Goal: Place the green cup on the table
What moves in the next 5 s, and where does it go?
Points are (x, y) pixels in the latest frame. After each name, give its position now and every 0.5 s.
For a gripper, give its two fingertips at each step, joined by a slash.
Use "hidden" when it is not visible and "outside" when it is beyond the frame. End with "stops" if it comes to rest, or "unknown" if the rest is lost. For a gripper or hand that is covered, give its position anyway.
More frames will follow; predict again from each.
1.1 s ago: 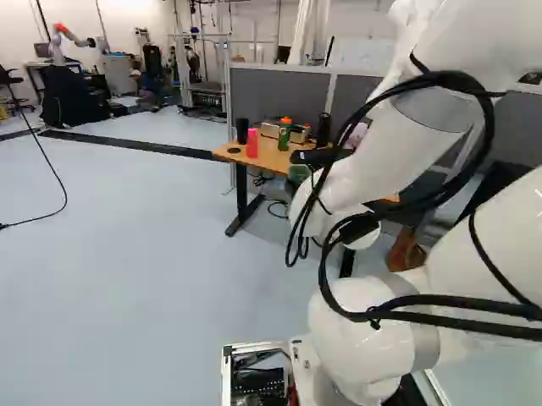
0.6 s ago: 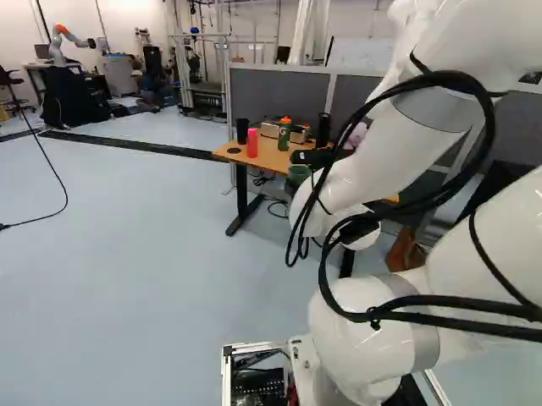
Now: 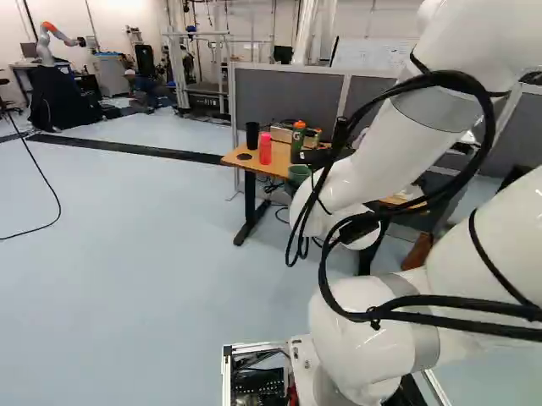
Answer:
robot gripper: (287, 181)/(312, 180) (287, 180)/(312, 179) (286, 174)/(309, 174) (291, 162)/(313, 163) (296, 162)/(317, 163) (300, 166)/(320, 167) (301, 171)/(321, 172) (301, 175)/(321, 177) (299, 177)/(324, 179) (297, 178)/(327, 180) (296, 179)/(330, 182)

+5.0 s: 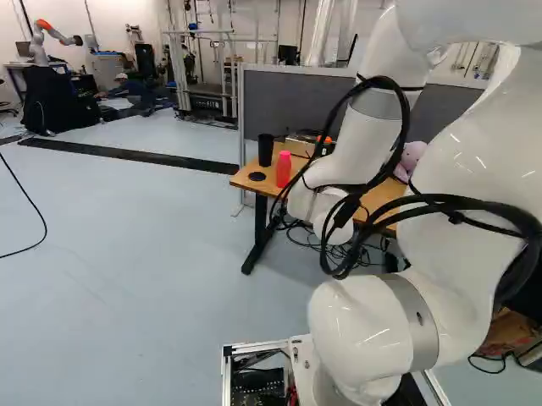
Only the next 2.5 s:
robot gripper: (296, 179)/(330, 182) (296, 179)/(331, 182) (293, 178)/(330, 181) (288, 176)/(327, 178) (280, 182)/(321, 184) (278, 185)/(320, 186)

